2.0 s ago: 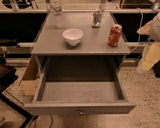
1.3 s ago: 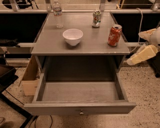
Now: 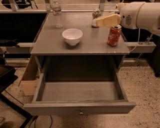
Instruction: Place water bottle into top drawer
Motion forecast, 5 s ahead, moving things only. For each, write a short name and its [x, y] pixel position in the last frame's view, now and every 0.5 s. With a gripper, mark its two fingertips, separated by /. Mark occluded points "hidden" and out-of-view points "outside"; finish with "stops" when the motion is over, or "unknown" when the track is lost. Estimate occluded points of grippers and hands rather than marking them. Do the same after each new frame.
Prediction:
clear plastic water bottle: [58, 14] [58, 14] [58, 14] [58, 14] [58, 14] [58, 14] [58, 14] [58, 14] [57, 14] [58, 13] [61, 9]
robot gripper: [93, 23]/[111, 13] [84, 19]/[101, 10] [75, 16]/[91, 8] [65, 13]/[80, 6] [53, 14]/[68, 6] [46, 13]/[60, 6] [48, 12]/[61, 5] [48, 12]/[60, 5] [48, 11]/[56, 7] [52, 9]/[56, 7] [55, 6]/[59, 4]

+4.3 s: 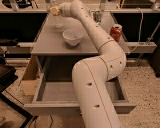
clear plastic water bottle: [57, 14] [60, 10] [63, 7] [69, 3] [83, 0] [102, 4] [110, 23] [105, 46] [99, 59] [94, 67] [88, 82]
robot gripper: [51, 10]/[54, 8] [54, 7]/[58, 5] [57, 3]/[61, 2] [63, 1]/[68, 0] [76, 0]/[82, 0] [94, 0]/[100, 0] [103, 18]/[108, 11] [96, 45]/[101, 38] [91, 59]/[96, 53] [86, 68]/[90, 62] [82, 83]/[84, 77]

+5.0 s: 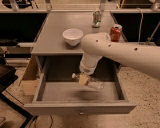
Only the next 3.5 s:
clear plastic water bottle: [88, 82] [87, 90] [87, 92] [87, 92] stops
robot gripper: [82, 83]/[84, 77] [80, 93]/[82, 86] [80, 97]/[81, 88] [80, 98]/[81, 86] [80, 99]/[82, 85] [79, 100]/[81, 84] [78, 103]/[81, 84] [87, 91]/[93, 74]

